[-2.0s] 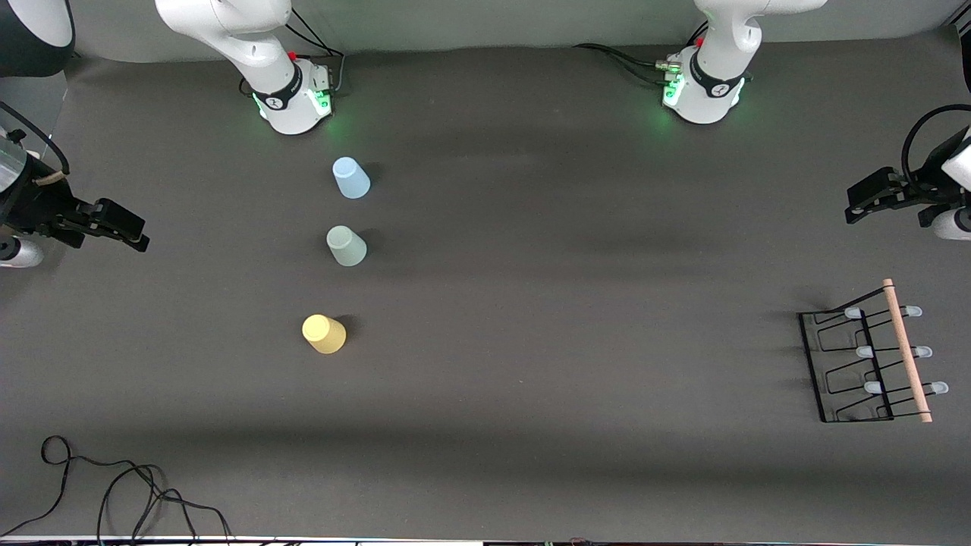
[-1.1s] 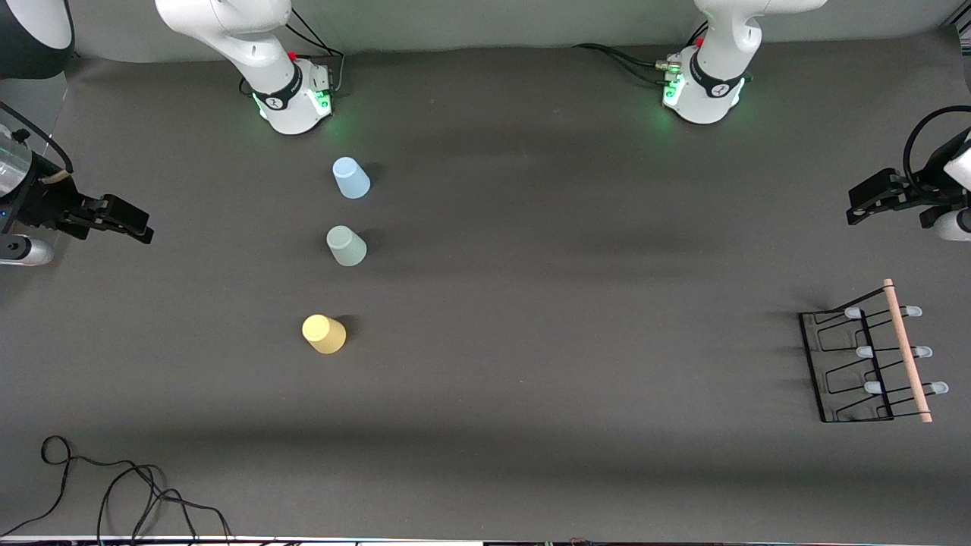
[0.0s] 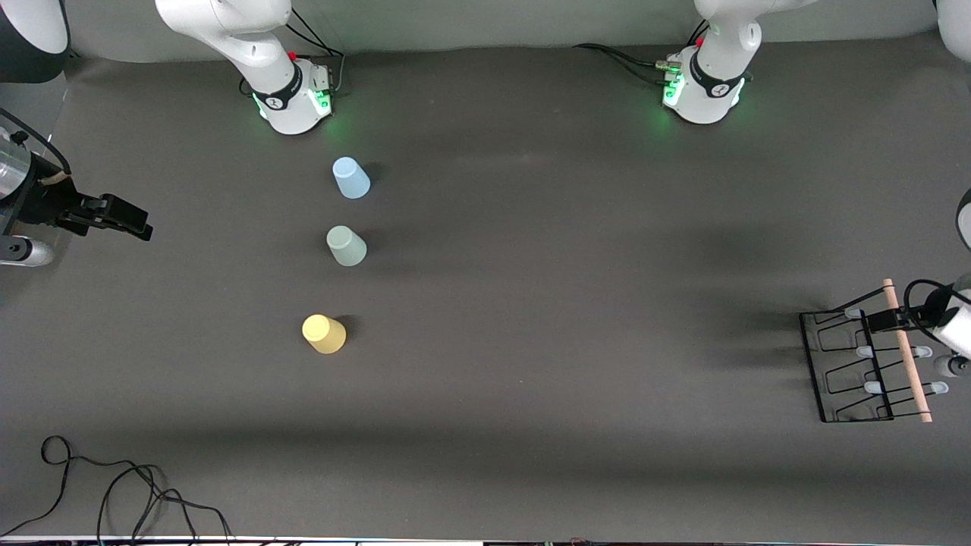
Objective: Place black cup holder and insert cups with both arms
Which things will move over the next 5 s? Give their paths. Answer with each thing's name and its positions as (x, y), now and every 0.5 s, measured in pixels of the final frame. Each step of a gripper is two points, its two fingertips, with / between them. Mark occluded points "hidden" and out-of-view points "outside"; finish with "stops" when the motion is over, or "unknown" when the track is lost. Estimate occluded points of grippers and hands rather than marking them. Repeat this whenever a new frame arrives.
black wire cup holder with wooden handle: (869, 356) (869, 356) (876, 356) (877, 359) (795, 328) (706, 294) (560, 252) (523, 248) (517, 254) stops
robot's left gripper: (875, 327)/(932, 323) (879, 338)/(930, 337) (901, 345)/(911, 346) (898, 349)/(907, 350) (852, 312)/(862, 313) (711, 275)/(720, 275) (562, 221)/(570, 220) (516, 219)/(523, 219) (513, 232)/(520, 232) (507, 238)/(526, 237) (512, 252)/(559, 246)
robot's right gripper: (89, 230)/(147, 235) (87, 228)/(145, 233) (87, 228)/(144, 233) (88, 226)/(145, 232) (87, 226)/(145, 232) (86, 226)/(143, 232) (85, 226)/(143, 232) (86, 224)/(144, 230) (92, 222)/(149, 227) (119, 210)/(173, 214) (191, 206)/(238, 206)

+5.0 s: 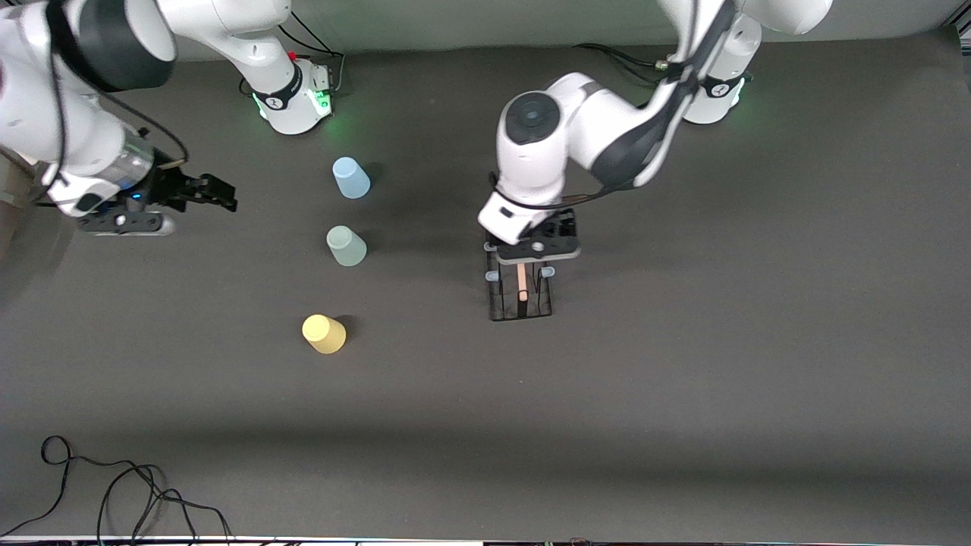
pale green cup: (346, 246) (346, 246) (346, 246) (346, 246) (346, 246) (354, 244) (388, 230) (421, 217) (456, 210) (482, 211) (484, 217)
robot's left gripper: (507, 250)/(553, 245) (605, 239)/(660, 235) (738, 244)/(800, 247) (811, 236)/(875, 242) (829, 222)/(893, 227) (823, 225)/(887, 232) (823, 226)/(888, 233) (827, 226)/(893, 233) (832, 227)/(898, 233) stops
robot's right gripper: (186, 207)/(233, 207) (246, 205)/(288, 212) (273, 223)/(311, 230) (314, 240)/(349, 248) (323, 243)/(357, 252) (330, 246)/(355, 251) (330, 232)/(358, 239) (400, 212)/(429, 222) (441, 202)/(469, 213) (469, 203)/(497, 215) (468, 207)/(496, 219)

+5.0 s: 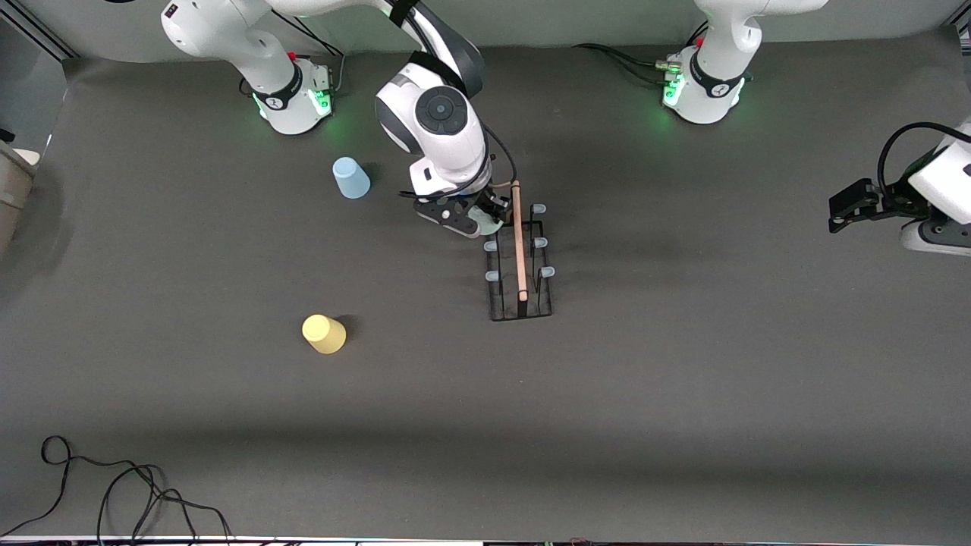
yellow cup: (323, 334) (323, 334) (323, 334) (323, 334) (323, 334) (337, 327) (358, 317) (435, 301) (487, 287) stops
robot's left gripper: (834, 227)/(902, 234) (832, 227)/(900, 234) (832, 227)/(900, 234) (836, 229)/(903, 235) (839, 231)/(908, 237) (843, 255)/(910, 260) (847, 262)/(915, 267) (826, 253)/(893, 260) (850, 226)/(920, 232) (845, 207)/(912, 211) (840, 208)/(907, 211)
robot's right gripper: (468, 207)/(496, 219) (462, 209)/(500, 226) (402, 261)/(443, 274) (305, 305)/(347, 311) (294, 321)/(335, 325) (310, 327)/(338, 330) (334, 308)/(363, 314) (423, 285)/(452, 297) (476, 269)/(504, 283) (477, 276)/(505, 289) (478, 279)/(508, 293)

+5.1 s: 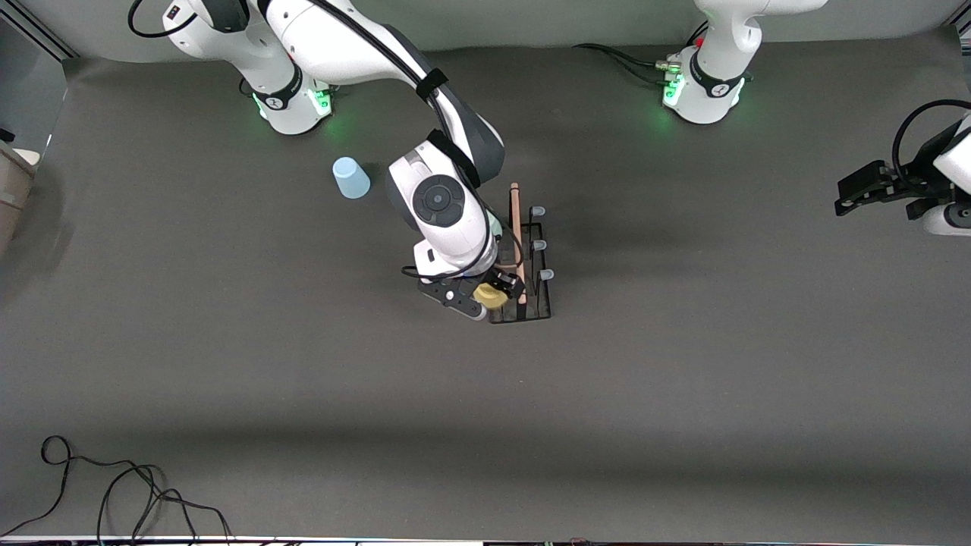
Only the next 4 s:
robot's right gripper: (476, 278)/(509, 294) (459, 276)/(499, 294) (298, 231)/(349, 242) (122, 205)/(179, 206) (89, 227)/(148, 230) (88, 235)/(149, 235) (82, 239)/(140, 239) (85, 226)/(145, 223) (102, 210)/(159, 214)

